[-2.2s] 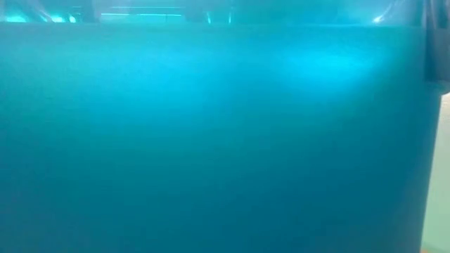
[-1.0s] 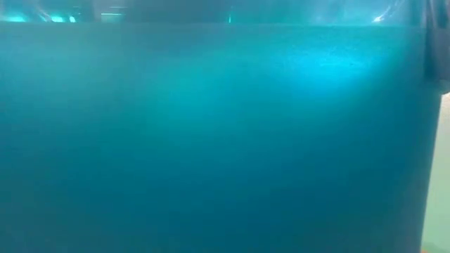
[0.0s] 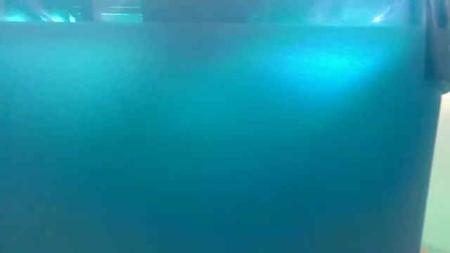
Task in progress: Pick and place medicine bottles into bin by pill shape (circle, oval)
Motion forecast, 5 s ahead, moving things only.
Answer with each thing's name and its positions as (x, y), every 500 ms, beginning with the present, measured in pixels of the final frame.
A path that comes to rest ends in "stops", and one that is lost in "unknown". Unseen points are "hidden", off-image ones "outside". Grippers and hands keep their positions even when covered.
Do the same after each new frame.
blue translucent plastic bin: (218, 126) (218, 126) (203, 129) stops

